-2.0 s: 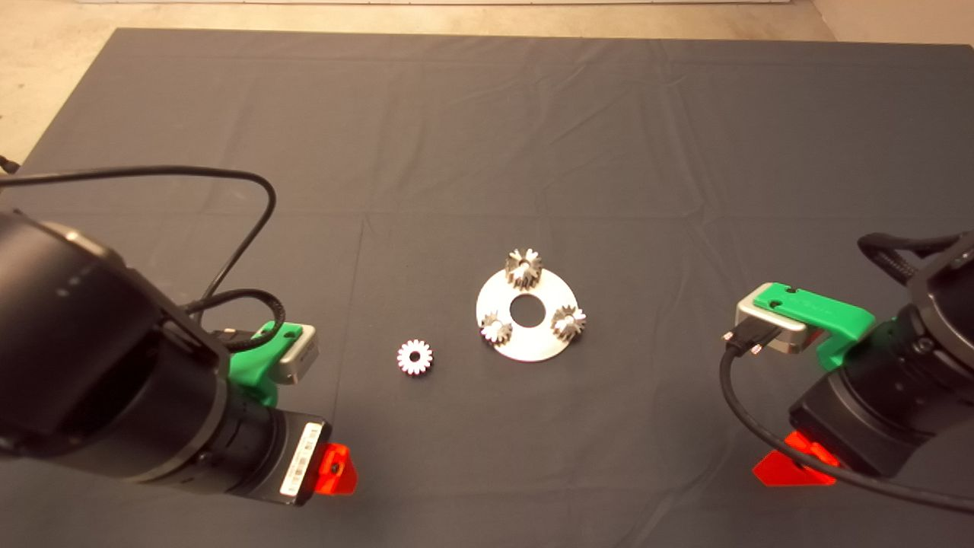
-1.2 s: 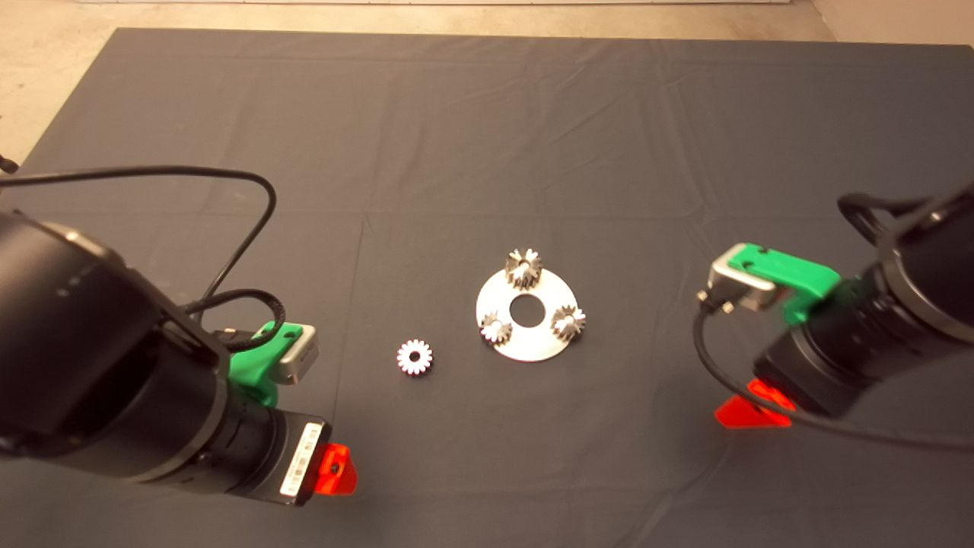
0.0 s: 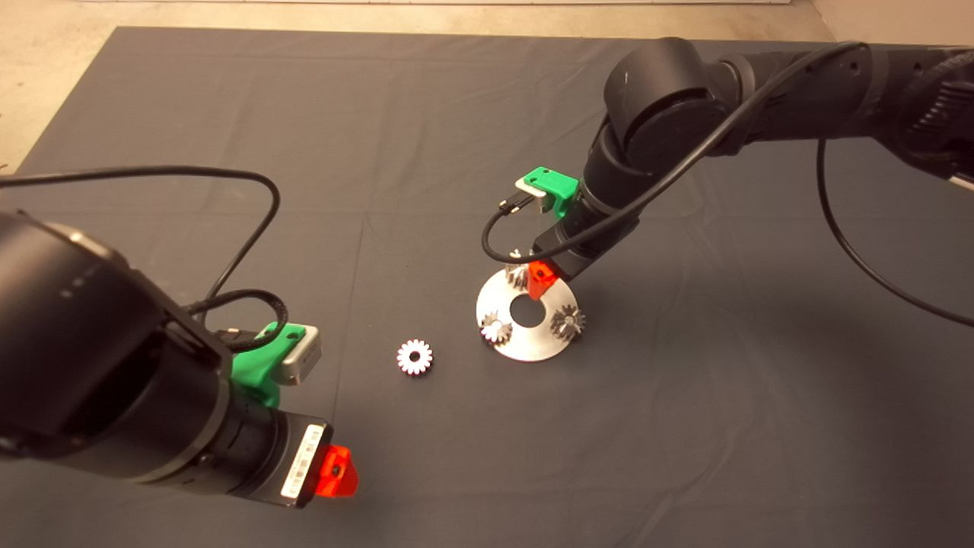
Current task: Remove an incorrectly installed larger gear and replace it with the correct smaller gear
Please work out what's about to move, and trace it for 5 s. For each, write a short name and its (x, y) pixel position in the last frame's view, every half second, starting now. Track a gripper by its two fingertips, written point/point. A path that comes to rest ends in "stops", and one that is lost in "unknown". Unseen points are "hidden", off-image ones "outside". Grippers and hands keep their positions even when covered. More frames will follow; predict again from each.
robot's right gripper: (540, 294)/(591, 255) (523, 290)/(573, 252) (516, 295)/(565, 256) (508, 288)/(557, 250) (497, 290)/(547, 254) (498, 284)/(547, 252) (500, 285)/(546, 258) (504, 282)/(545, 260) (510, 279)/(546, 260) (510, 278)/(540, 262) (509, 276)/(536, 262)

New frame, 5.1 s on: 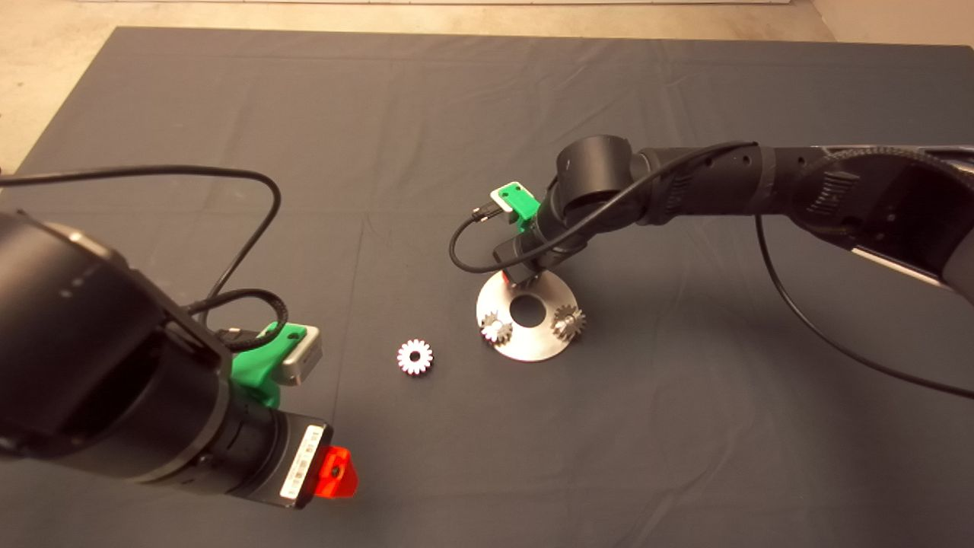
large metal gear: (524, 269) (524, 269) (524, 265) (524, 261) (562, 247) (603, 234) (624, 253) (645, 271) (660, 286) (658, 292) (656, 298)
robot's right gripper: (509, 276)/(536, 263) (510, 276)/(535, 263) (510, 276)/(535, 263) (509, 267)/(535, 252) (519, 243)/(545, 228) (602, 240)/(629, 227) (651, 257)/(680, 245) (648, 288)/(676, 277) (646, 292)/(674, 282) (645, 299)/(672, 289) (644, 300)/(672, 289)

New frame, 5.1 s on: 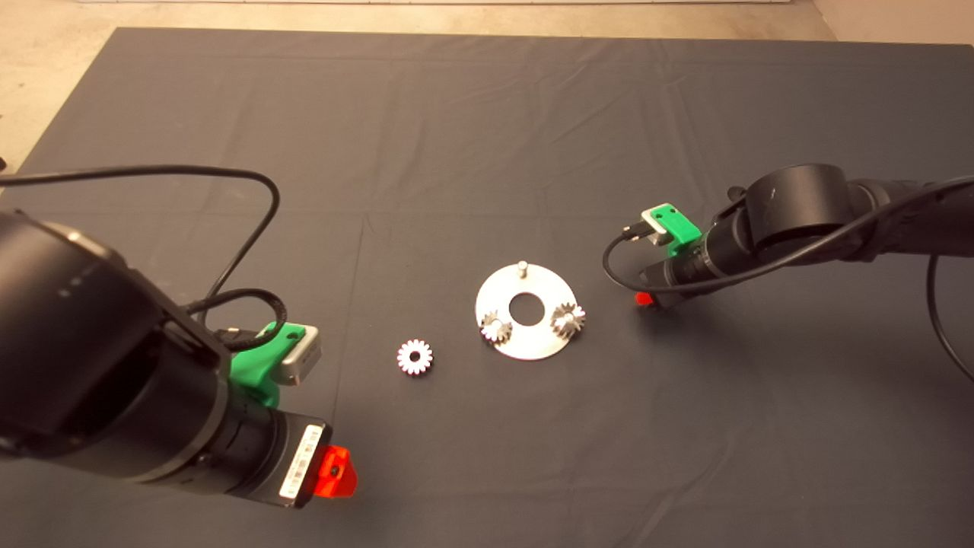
robot's left gripper: (241, 470)/(344, 485) (241, 470)/(344, 485) (242, 470)/(344, 485) (245, 466)/(347, 483) (306, 393)/(398, 407) (365, 339)/(451, 352) (393, 319)/(477, 329) (399, 340)/(479, 346) (391, 354)/(467, 357) stops
robot's right gripper: (644, 300)/(673, 289) (641, 301)/(674, 288) (640, 304)/(678, 287) (715, 305)/(767, 285) (839, 424)/(903, 400) (829, 426)/(896, 397) (827, 420)/(893, 391) stops

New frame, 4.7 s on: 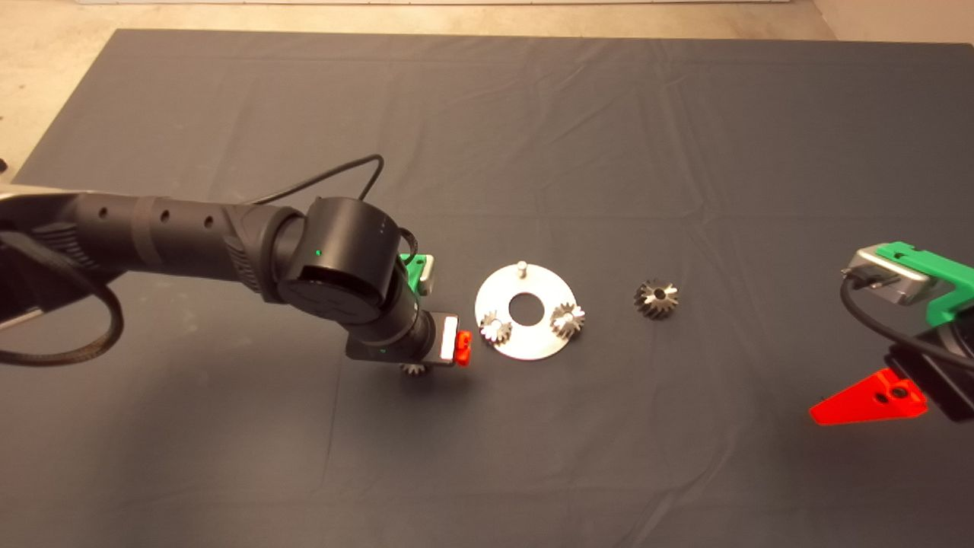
robot's left gripper: (388, 357)/(461, 359) (391, 357)/(461, 360) (393, 363)/(458, 366) (396, 364)/(455, 365) (398, 358)/(450, 359) (402, 356)/(447, 357) (399, 356)/(443, 356) (400, 362)/(439, 363) (403, 363)/(436, 364) stops

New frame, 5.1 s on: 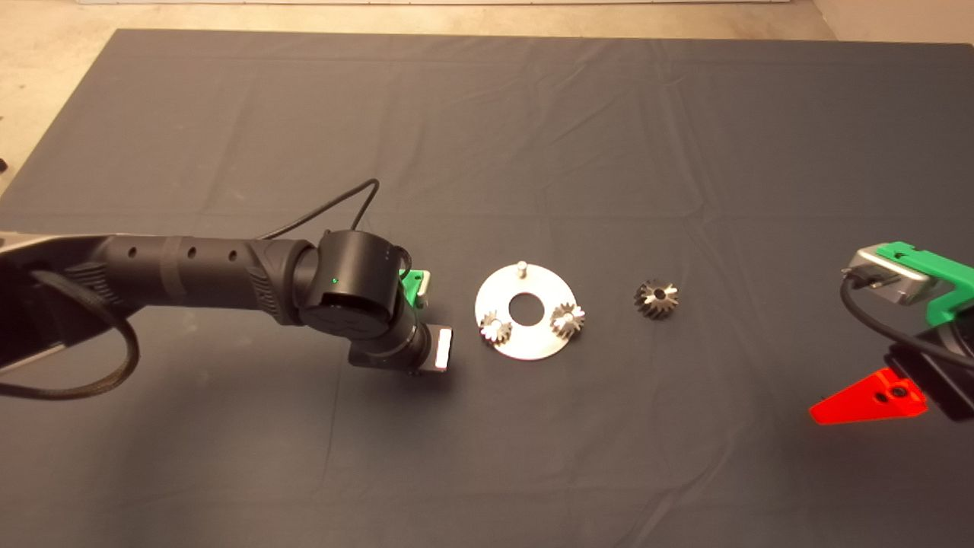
small metal gear: (416, 359) (418, 344) (433, 316) (468, 282) (497, 258) (495, 255) (494, 252) (493, 250) (502, 245) (507, 248) (511, 252)
robot's left gripper: (408, 363)/(432, 364) (409, 363)/(432, 364) (431, 319)/(455, 322) (470, 281)/(494, 283) (485, 259)/(508, 261) (484, 260)/(507, 262) (488, 259)/(510, 262) (487, 258)/(509, 261) (497, 251)/(519, 253) (502, 248)/(523, 252) (508, 253)/(530, 258)

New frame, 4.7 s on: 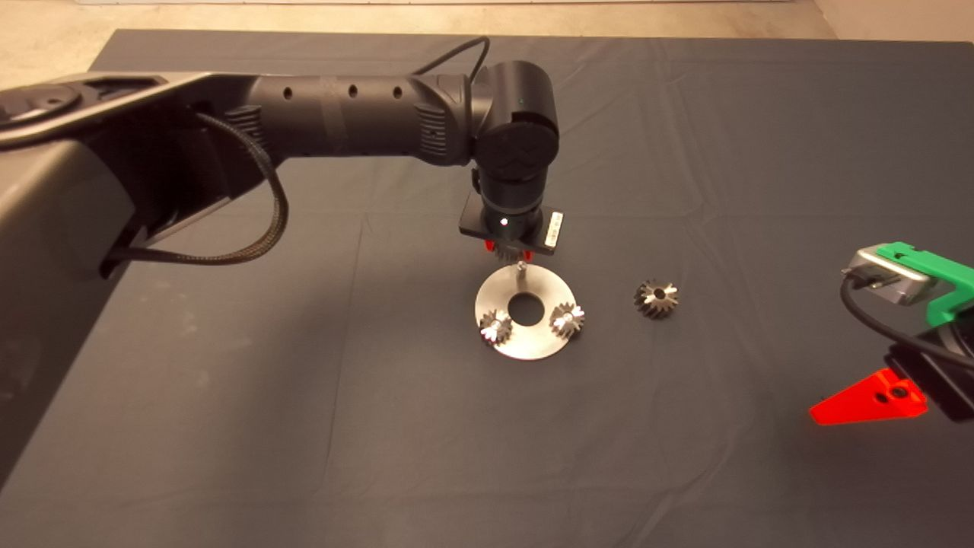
small metal gear: (508, 250) (513, 253) (517, 257) (520, 261) stops

